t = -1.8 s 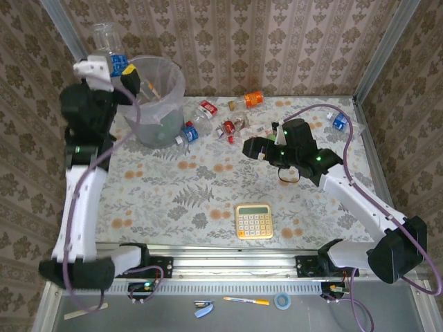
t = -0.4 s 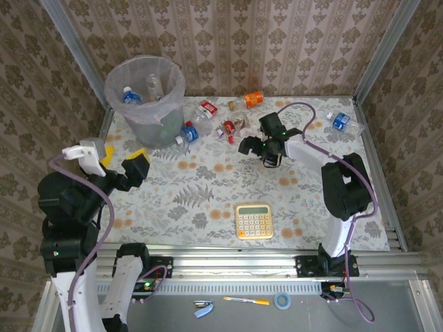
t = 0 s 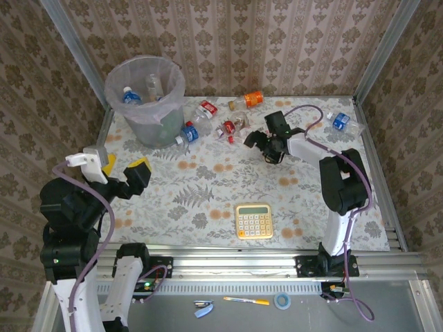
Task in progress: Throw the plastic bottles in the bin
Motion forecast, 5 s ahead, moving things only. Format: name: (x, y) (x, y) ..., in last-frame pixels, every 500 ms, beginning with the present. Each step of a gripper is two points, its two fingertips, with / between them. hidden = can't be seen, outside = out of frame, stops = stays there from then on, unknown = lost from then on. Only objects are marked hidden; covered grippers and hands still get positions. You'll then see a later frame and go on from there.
clear bottle with green label: hidden (273, 142) (273, 142) (273, 140) (274, 141) (278, 145) (266, 143) (254, 142) (245, 150) (240, 153) (235, 152)
robot's left gripper: (116, 155)/(145, 158) (117, 155)/(145, 157) (115, 154)/(144, 156) (116, 154)/(145, 155) (130, 153)/(155, 155) (140, 155)/(162, 158) (189, 163)/(208, 175) (228, 163)/(247, 173) (234, 159)/(250, 165) (234, 158)/(244, 161) (228, 158)/(237, 160)
robot's right gripper: (249, 145)/(265, 156) (269, 143)/(284, 157) (274, 134)/(288, 150) (274, 133)/(285, 146) (273, 133)/(285, 147) (276, 138)/(284, 148) (275, 145)/(283, 154) (251, 134)/(261, 141) (239, 144)/(248, 150) (235, 146)/(244, 152) (229, 147)/(245, 155)

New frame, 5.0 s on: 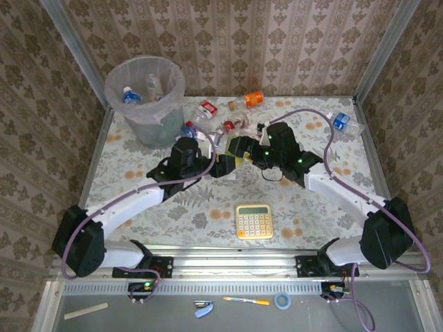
clear bottle with green label: (235, 152) (194, 121) (152, 90) (118, 66) (135, 77) (149, 95) stops
robot's left gripper: (229, 158)/(237, 160) (187, 139)/(196, 141) (121, 113)/(138, 117) (108, 77)/(131, 80) (91, 70)/(125, 71) (96, 104)/(130, 109) (108, 133)/(139, 139) (110, 137)/(141, 142) (111, 137)/(141, 142) (121, 133)/(147, 137) (163, 138)/(186, 150)
robot's right gripper: (229, 147)/(245, 155) (250, 137)/(269, 145) (263, 140)/(282, 149) (266, 141)/(284, 150) (262, 148)/(281, 157) (254, 151)/(272, 163) (254, 140)/(270, 152) (259, 126)/(271, 137) (259, 123)/(267, 131) (262, 129)/(266, 133) (266, 135)/(267, 136)

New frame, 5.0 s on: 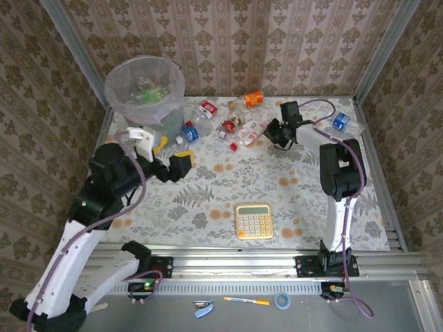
white-label bottle with red cap: (251, 132) (251, 132) (251, 132) (251, 134) (252, 135) (249, 137) (237, 143) (230, 148) (194, 140) (151, 129) (107, 118)
robot's left gripper: (168, 139)/(191, 152) (198, 141)/(219, 157) (199, 141)/(220, 158) (198, 142)/(220, 159) (200, 144)/(221, 160) (217, 150)/(235, 165) (224, 149)/(235, 158) (224, 150)/(229, 154) (217, 153)/(220, 155) (164, 133)/(168, 135) (105, 127)/(111, 129)
robot's right gripper: (266, 134)/(268, 135) (266, 130)/(273, 137) (260, 125)/(267, 132) (256, 125)/(263, 132) (258, 129)/(260, 131) (263, 126)/(264, 128) (246, 138)/(248, 139) (235, 145)/(236, 145) (226, 149)/(235, 149) (232, 151)/(249, 147) (233, 153)/(251, 150)

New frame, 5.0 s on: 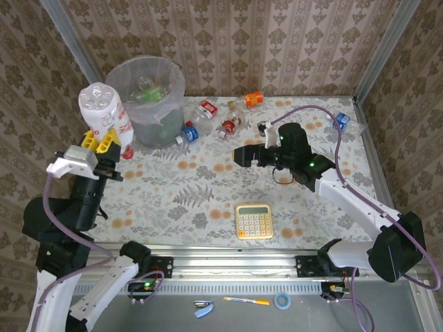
white-label bottle with red cap: (107, 118) (126, 85) (133, 78) (135, 84) (136, 91) stops
red-label bottle with purple cap: (231, 124) (231, 124) (231, 124) (231, 124) (231, 124) (231, 124) (231, 124) (231, 124) (232, 124) (242, 127) (251, 138)
robot's left gripper: (105, 127)/(111, 129) (116, 105)/(123, 106) (112, 72)/(134, 72) (85, 58)/(120, 60) (101, 94)/(135, 101) (111, 129)/(143, 141) (114, 134)/(146, 148) (111, 131)/(143, 141) (114, 130)/(144, 137) (126, 126)/(154, 135) (168, 130)/(192, 143)
robot's right gripper: (233, 153)/(251, 150) (235, 156)/(253, 153) (238, 163)/(255, 161) (241, 168)/(259, 168) (255, 157)/(274, 163) (242, 136)/(260, 145) (233, 122)/(249, 133) (226, 121)/(241, 133) (226, 123)/(242, 132) (237, 128)/(246, 133) (246, 141)/(255, 145)

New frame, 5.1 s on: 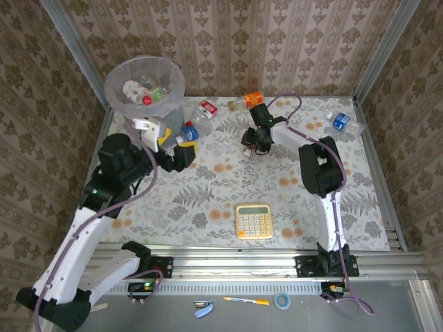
red-label bottle with purple cap: (252, 139) (255, 136) (250, 138) (242, 142) (237, 145) (236, 146) (236, 146) (235, 146) (231, 146) (221, 142) (213, 141)
robot's left gripper: (171, 131)/(194, 142) (192, 131)/(211, 137) (201, 131)/(219, 136) (218, 131)/(234, 137) (226, 130)/(240, 136) (231, 131)/(243, 136) (234, 133)/(243, 137) (234, 133)/(243, 137) (229, 132)/(239, 135) (218, 126)/(229, 130) (210, 127)/(222, 130)
robot's right gripper: (246, 142)/(256, 146) (249, 140)/(259, 142) (242, 144)/(252, 143) (235, 149)/(246, 147) (229, 153)/(239, 149) (226, 156)/(236, 152) (227, 158)/(237, 154) (225, 159)/(238, 154) (220, 164)/(238, 154) (219, 167)/(238, 157) (220, 169)/(239, 159)

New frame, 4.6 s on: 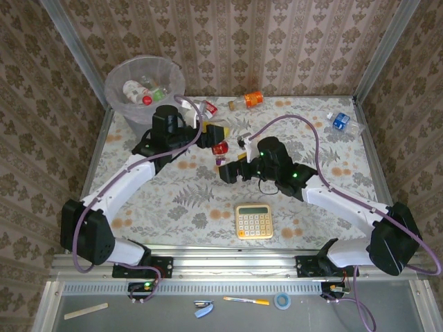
red-label bottle with purple cap: (219, 142) (211, 141) (203, 141) (184, 138) (141, 131) (118, 124) (120, 110) (120, 93) (116, 77) (117, 76) (123, 85)
robot's left gripper: (215, 126)/(226, 130) (209, 126)/(221, 130) (203, 124)/(216, 128) (180, 123)/(195, 127) (130, 119)/(152, 125) (108, 114)/(134, 120) (110, 100)/(136, 107) (113, 84)/(139, 90) (103, 61)/(126, 64) (100, 46)/(130, 48) (78, 65)/(118, 75)
robot's right gripper: (219, 168)/(238, 158) (221, 169)/(240, 159) (225, 169)/(244, 160) (228, 171)/(247, 163) (231, 172)/(251, 165) (235, 174)/(255, 167) (238, 175)/(259, 168) (240, 176)/(261, 169) (241, 176)/(262, 170) (241, 176)/(262, 170) (231, 167)/(253, 166)

